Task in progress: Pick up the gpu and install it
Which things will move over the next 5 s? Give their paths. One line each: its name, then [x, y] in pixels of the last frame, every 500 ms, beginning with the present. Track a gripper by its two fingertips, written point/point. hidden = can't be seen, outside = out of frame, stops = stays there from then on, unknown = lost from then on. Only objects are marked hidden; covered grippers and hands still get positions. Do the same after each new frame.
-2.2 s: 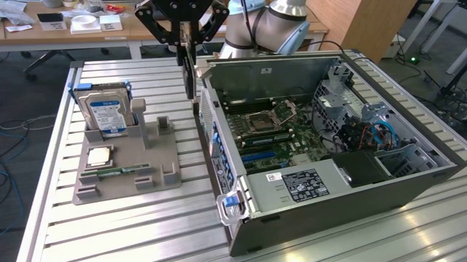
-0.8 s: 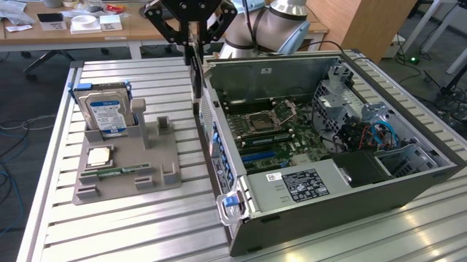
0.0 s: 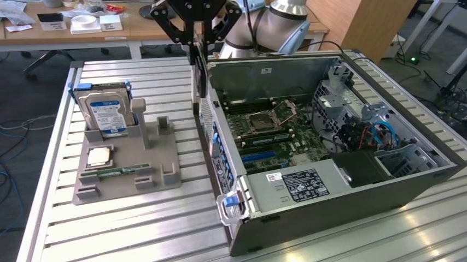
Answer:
graphics card with black fan: [201, 65] [204, 65] [207, 64] [210, 64] [213, 64] [217, 64] [222, 63] [225, 63] [230, 63] [233, 63] [237, 63]
gripper: [202, 62]/[193, 63] [205, 62]/[195, 63] [208, 62]/[199, 63] [211, 62]/[202, 62] [214, 62]/[205, 62] [218, 61]/[209, 62] [222, 61]/[213, 61] [226, 61]/[217, 61] [230, 61]/[221, 61] [234, 60]/[225, 61] [237, 60]/[229, 60]

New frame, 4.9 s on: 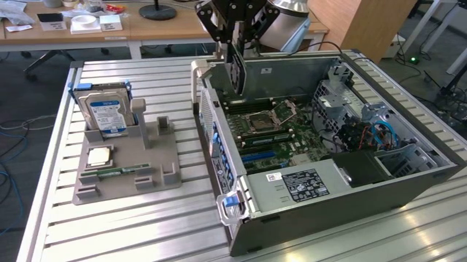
graphics card with black fan: [236, 63] [241, 62] [246, 62] [251, 61] [257, 61] [263, 61] [269, 60] [275, 60] [280, 59] [286, 59] [292, 58]
gripper: [237, 60]/[228, 60] [241, 60]/[232, 60] [246, 59]/[238, 60] [252, 59]/[243, 59] [258, 59]/[250, 59] [265, 58]/[256, 59] [271, 58]/[263, 58] [276, 57]/[269, 58] [282, 57]/[274, 57] [287, 57]/[280, 57] [293, 56]/[286, 57]

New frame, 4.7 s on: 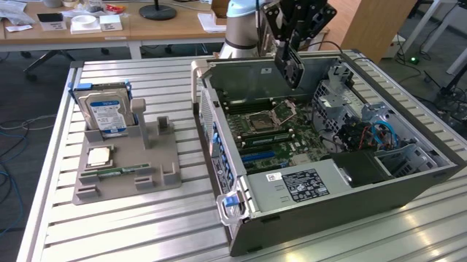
graphics card with black fan: [288, 58] [294, 58] [299, 58] [303, 57] [308, 57] [312, 57] [317, 56] [321, 56] [324, 56] [327, 56] [330, 55]
gripper: [290, 57]/[282, 57] [295, 56]/[288, 57] [301, 56]/[294, 56] [306, 55]/[299, 56] [311, 55]/[304, 56] [315, 55]/[308, 55] [320, 55]/[313, 55] [324, 54]/[317, 55] [329, 54]/[322, 54] [333, 54]/[326, 54] [335, 54]/[328, 54]

